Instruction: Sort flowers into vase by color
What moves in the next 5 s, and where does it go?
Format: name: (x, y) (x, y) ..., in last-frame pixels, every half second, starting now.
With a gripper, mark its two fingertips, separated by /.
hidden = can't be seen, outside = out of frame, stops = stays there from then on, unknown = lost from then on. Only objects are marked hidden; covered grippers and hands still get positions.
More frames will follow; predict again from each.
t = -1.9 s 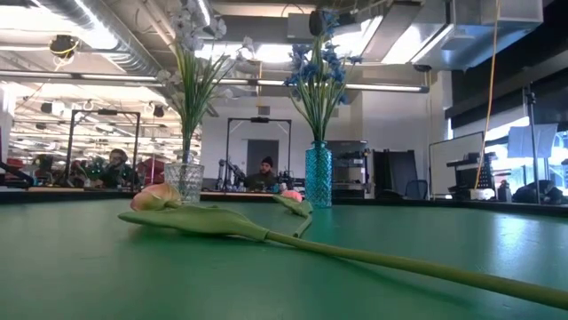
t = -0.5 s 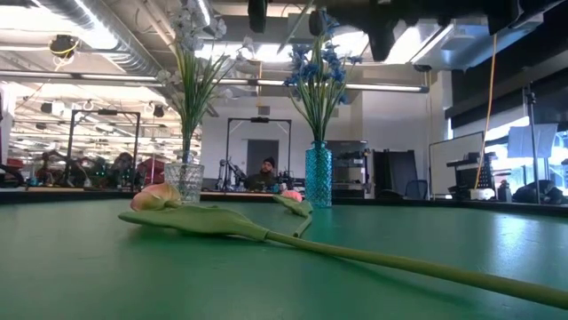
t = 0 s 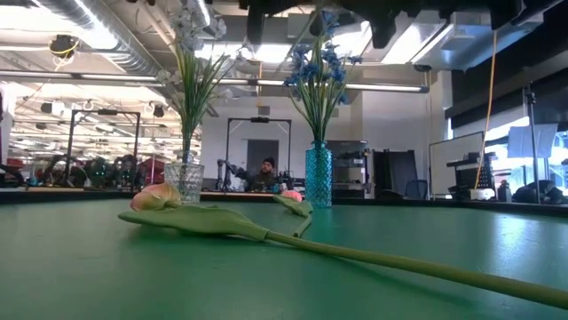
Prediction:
blue glass vase: (319, 176) (319, 176) (319, 176) (319, 176) (319, 176) (319, 176) (318, 176) (312, 176) (307, 176) stops
bunch of blue flowers: (319, 93) (319, 93) (319, 93) (319, 93) (319, 93) (321, 93) (322, 94) (319, 97) (315, 102) (312, 107) (311, 110)
dark tulip with long green stem: (308, 20) (307, 21) (334, 18) (368, 20) (380, 27) (379, 34) (374, 36) (364, 40) (364, 38) (376, 29) (374, 31)
bunch of white flowers: (195, 89) (195, 89) (195, 89) (195, 89) (195, 90) (194, 94) (194, 98) (195, 101) (196, 102) (197, 102) (202, 99)
robot's left gripper: outside outside outside (319, 27)/(319, 26) (327, 89)/(337, 81) (304, 132)/(324, 129) (299, 127)/(320, 130) (301, 137)/(321, 138) (305, 138)/(324, 139) (315, 132)/(336, 133) (348, 68)/(368, 52)
robot's right gripper: outside outside outside (379, 4)/(379, 5) (381, 26)/(381, 26) (379, 32)/(379, 32) (370, 43)/(370, 43) (356, 53)/(356, 53) (345, 75)/(345, 75) (374, 52)/(374, 52) (382, 12)/(382, 12)

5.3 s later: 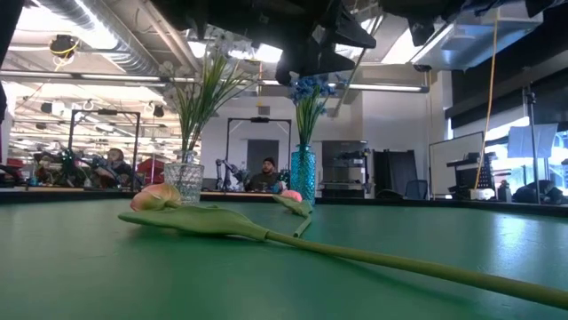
dark tulip with long green stem: (373, 32) (364, 43) (366, 52) (365, 52) (362, 52) (321, 36) hidden hidden hidden hidden (285, 23)
robot's left gripper: (354, 63)/(373, 44) (360, 54)/(374, 37) (360, 57)/(374, 40) (362, 59)/(369, 50) (363, 56)/(364, 56) (310, 10)/(310, 10) outside outside outside outside outside
robot's right gripper: (380, 3)/(380, 3) (367, 14)/(367, 14) (369, 27)/(369, 27) (368, 27)/(368, 27) (368, 17)/(362, 28) (384, 38)/(385, 50) (337, 116)/(346, 122) (311, 150)/(320, 155) (301, 144)/(315, 149) (294, 167)/(306, 171) (293, 167)/(301, 173)

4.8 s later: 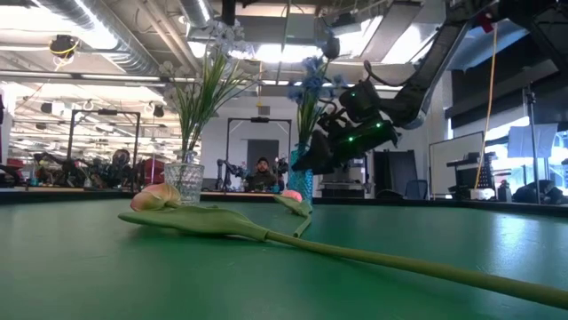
blue glass vase: (300, 176) (298, 172) (300, 121) (298, 90) (298, 92) (299, 92) (299, 92) (299, 96) (301, 84) (301, 75) (301, 74)
bunch of blue flowers: (311, 106) (299, 93) (304, 38) (307, 18) (307, 19) (308, 19) (308, 19) (307, 21) (305, 15) stops
dark tulip with long green stem: (285, 25) (284, 20) (288, 13) (289, 11) (290, 13) (289, 15) (291, 16) (293, 19) (292, 16) (294, 13) (299, 13)
robot's left gripper: outside outside outside outside outside outside outside outside (283, 1)/(283, 1) (295, 13)/(295, 13) (299, 21)/(300, 20)
robot's right gripper: (294, 167)/(303, 171) (293, 162)/(299, 165) (294, 111)/(297, 115) (295, 75)/(294, 88) (296, 79)/(295, 92) (295, 76)/(295, 90) (295, 76)/(295, 90) (294, 75)/(294, 89) (297, 62)/(297, 76) (297, 52)/(297, 67) (297, 56)/(298, 69)

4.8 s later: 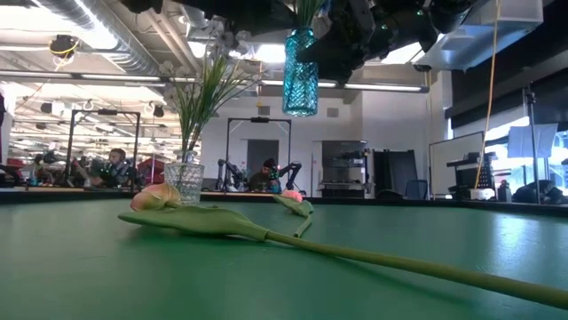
blue glass vase: (301, 75) (300, 72) (316, 111) (325, 148) (315, 171) (314, 176) (314, 176) (314, 176) (321, 175) (327, 183) (330, 192)
bunch of blue flowers: (305, 12) (306, 11) (323, 36) (331, 64) (318, 91) (316, 97) (317, 96) (317, 96) (316, 85) (335, 128) (350, 174)
dark tulip with long green stem: (297, 13) (303, 12) (313, 45) (318, 77) (306, 103) (304, 108) (304, 108) (304, 108) (309, 95) (303, 135) (291, 182)
robot's left gripper: (300, 25)/(300, 25) (294, 16)/(301, 11) (258, 8)/outside (272, 36)/(281, 29) (273, 53)/(276, 49) (260, 69)/(262, 66) (259, 72)/(262, 69) (252, 96)/(254, 94) (224, 75)/(226, 72) (209, 38)/(210, 33) (201, 39)/(202, 34)
robot's right gripper: (297, 53)/(297, 68) (297, 57)/(298, 70) (309, 92)/(314, 101) (318, 140)/(327, 144) (307, 165)/(317, 168) (305, 170)/(317, 175) (318, 166)/(330, 171) (347, 143)/(357, 159) (339, 141)/(362, 150) (332, 126)/(355, 139) (336, 121)/(334, 123)

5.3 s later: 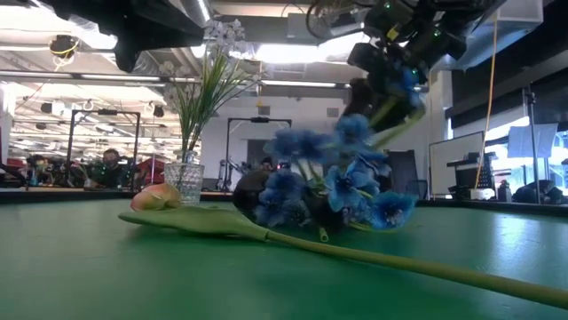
blue glass vase: (331, 193) (331, 193) (330, 193) (326, 194) (327, 195) (333, 183) (342, 154) (343, 143) (343, 134) (344, 124) (338, 133)
bunch of blue flowers: (342, 175) (342, 175) (321, 173) (258, 175) (225, 175) (216, 161) (214, 128) (223, 88) (254, 56) (313, 41) (326, 49)
dark tulip with long green stem: (280, 192) (278, 194) (269, 194) (235, 193) (237, 190) (234, 174) (224, 139) (231, 98) (260, 67) (317, 52) (329, 59)
peach tulip with large leaf: (284, 237) (284, 237) (284, 237) (284, 237) (280, 238) (270, 241) (259, 243) stops
pink tulip: (306, 211) (306, 211) (301, 210) (257, 206) (233, 205) (220, 204) (214, 203) stops
robot's left gripper: (203, 41)/(204, 36) (205, 43)/(206, 39) (205, 50)/(206, 45) (201, 52)/(202, 48) (199, 50)/(200, 45) (196, 47)/(197, 42) (193, 40)/(193, 34) outside outside outside outside
robot's right gripper: (349, 138)/(336, 128) (347, 174)/(322, 152) (335, 197)/(310, 183) (334, 204)/(316, 194) (344, 217)/(319, 204) (338, 203)/(322, 192) (330, 145)/(320, 141) (337, 147)/(329, 147) (328, 112)/(324, 119) (334, 100)/(344, 108) (321, 105)/(332, 116)

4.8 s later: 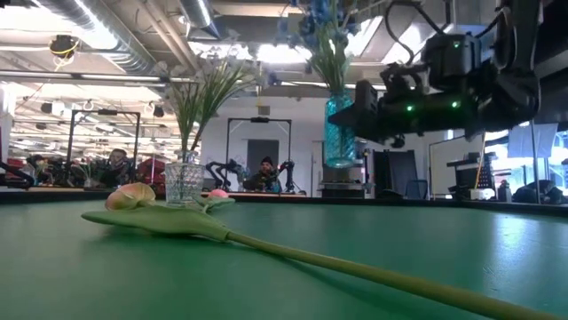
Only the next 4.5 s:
blue glass vase: (340, 130) (335, 138) (322, 153) (303, 173) (299, 174) (298, 174) (301, 174) stops
bunch of blue flowers: (328, 45) (323, 55) (308, 73) (284, 98) (285, 90) (289, 86) (293, 86) stops
dark tulip with long green stem: (330, 55) (326, 66) (315, 87) (297, 115) (297, 111) (300, 108) stops
robot's right gripper: (329, 119)/(341, 127) (323, 98)/(335, 108) (304, 146)/(320, 151) (293, 168)/(310, 171) (288, 184)/(304, 182) (294, 190)/(309, 189) (303, 212)/(323, 206) (307, 188)/(327, 184) (336, 166)/(355, 164) (342, 102)/(356, 111)

